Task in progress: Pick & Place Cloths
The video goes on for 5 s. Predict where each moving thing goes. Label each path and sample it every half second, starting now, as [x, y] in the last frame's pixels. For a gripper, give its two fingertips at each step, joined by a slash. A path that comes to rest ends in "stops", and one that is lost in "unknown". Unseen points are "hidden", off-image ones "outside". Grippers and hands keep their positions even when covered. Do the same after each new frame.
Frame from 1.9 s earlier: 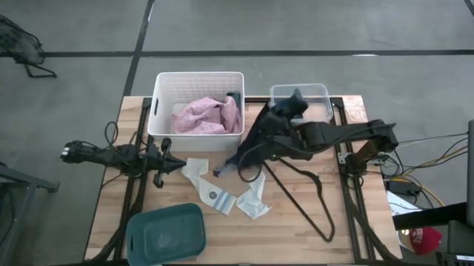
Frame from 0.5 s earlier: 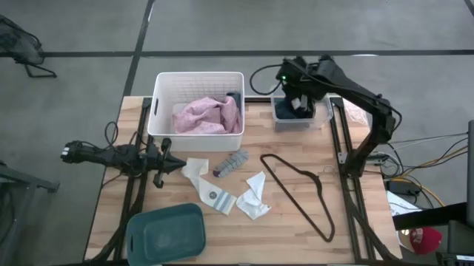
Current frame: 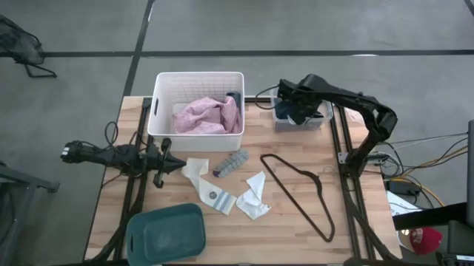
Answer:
robot's right gripper: [312, 107]/[312, 107] [302, 102]/[303, 101] [280, 106]/[288, 100] [262, 138]/[269, 127] [250, 164]/[254, 154] [248, 182]/[251, 172] [254, 187]/[255, 179] [254, 190]/[254, 180] [256, 195]/[256, 187] [261, 204]/[260, 198] [253, 206]/[253, 200]

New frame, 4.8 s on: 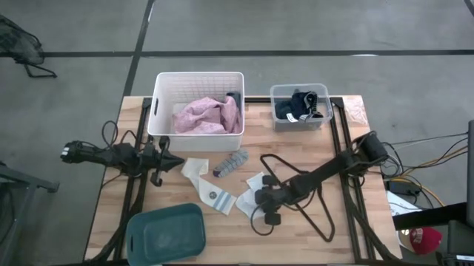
short white sock: [252, 198] [243, 202] [233, 197] [226, 191] [230, 188] [231, 188] [230, 187] [228, 184] [227, 184] [226, 185] [220, 194]
robot's left gripper: [185, 161]/[184, 161] [184, 162]/[184, 163] [186, 169]/[186, 170] [185, 186]/[185, 187] [203, 185]/[203, 186] [222, 181]/[221, 184] [224, 176]/[222, 190] [230, 179]/[229, 193] [231, 177]/[230, 191] [231, 185]/[230, 187] [224, 192]/[224, 194]
robot's right gripper: [259, 206]/[259, 199] [246, 208]/[246, 208] [237, 191]/[237, 191] [230, 186]/[230, 186] [234, 183]/[234, 183] [236, 186]/[236, 186] [237, 181]/[237, 181] [233, 182]/[233, 182] [231, 186]/[231, 186] stops

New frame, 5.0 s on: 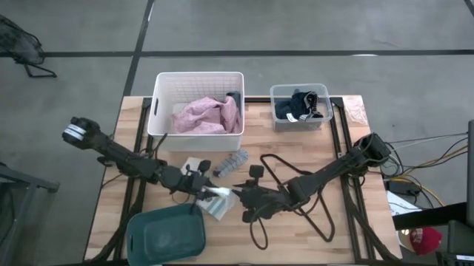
short white sock: [220, 194] [200, 216] [186, 226] [189, 226] [189, 230] [182, 233] stops
robot's left gripper: [224, 192]/[224, 194] [202, 214]/[201, 216] [185, 228]/[183, 229] [190, 225]/[187, 228] [192, 221]/[185, 230] [197, 216]/[188, 227] [191, 200]/[183, 214] [198, 204]/[189, 218] stops
robot's right gripper: [233, 189]/[233, 186] [233, 185]/[235, 179] [233, 186]/[235, 177] [233, 184]/[235, 178] [233, 182]/[234, 179] [234, 184]/[234, 182] [233, 199]/[233, 192] [235, 207]/[233, 196] [226, 210]/[224, 201] [226, 208]/[224, 204] [229, 200]/[229, 200]

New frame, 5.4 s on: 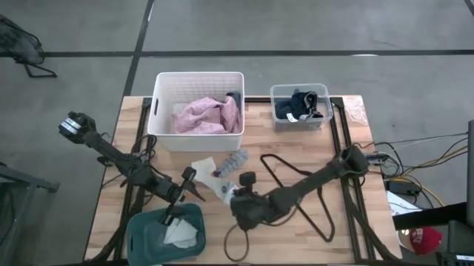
white sock with gray stripes: [216, 182] [220, 181] [225, 180] [230, 179] [230, 177] [230, 177] [224, 195] [210, 209] [196, 219] [185, 225] [174, 230]
robot's left gripper: [204, 200]/[197, 214] [210, 189]/[207, 203] [213, 187]/[210, 201] [217, 176]/[217, 189] [220, 184]/[219, 194] [226, 182]/[226, 184] [227, 185]/[227, 185] [219, 194]/[219, 194] [190, 220]/[190, 220] [169, 198]/[169, 198] [169, 208]/[169, 209]
robot's right gripper: [234, 191]/[234, 191] [240, 179]/[240, 179] [234, 173]/[234, 173] [231, 171]/[231, 171] [232, 168]/[232, 168] [230, 170]/[230, 170] [221, 194]/[221, 194] [213, 207]/[213, 207] [220, 192]/[222, 180] [227, 197]/[229, 180] [231, 197]/[234, 181]

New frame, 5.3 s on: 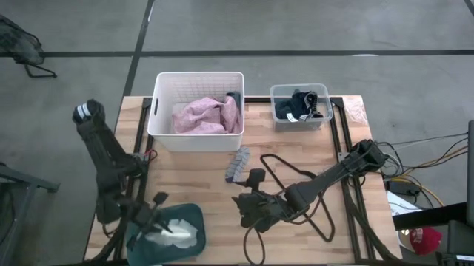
robot's left gripper: [169, 233]/[169, 234] [176, 228]/[173, 235] [163, 234]/[162, 241] [167, 224]/[162, 232] [185, 186]/[187, 196] [203, 182]/[206, 191] [225, 174]/[228, 182] [235, 171]/[238, 178] [236, 169]/[240, 176] [236, 173]/[237, 176] [237, 176]/[237, 176]
robot's right gripper: [233, 196]/[235, 182] [232, 196]/[235, 183] [231, 196]/[235, 181] [233, 196]/[236, 180] [234, 187]/[238, 173] [241, 179]/[244, 169] [244, 177]/[246, 169] [251, 175]/[251, 174] [252, 177]/[252, 177] stops

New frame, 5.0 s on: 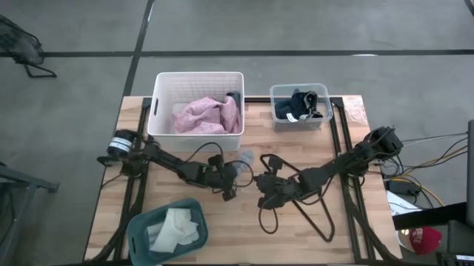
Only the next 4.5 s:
gray patterned sock: [241, 163] [240, 182] [217, 202] [187, 221] [180, 222] [184, 220] stops
robot's left gripper: [237, 176]/[237, 176] [234, 187]/[234, 187] [212, 202]/[212, 202] [164, 223]/[164, 223] [168, 225]/[168, 225] [181, 218]/[180, 223] [188, 208]/[188, 217] [194, 188]/[196, 195] [205, 185]/[205, 185] [216, 194]/[216, 194]
robot's right gripper: [254, 177]/[254, 177] [253, 177]/[253, 177] [253, 177]/[253, 177] [253, 177]/[253, 177] [253, 177]/[253, 177] [252, 178]/[252, 178] [252, 178]/[252, 178] [249, 180]/[249, 180] [242, 191]/[242, 191] [241, 193]/[241, 193]

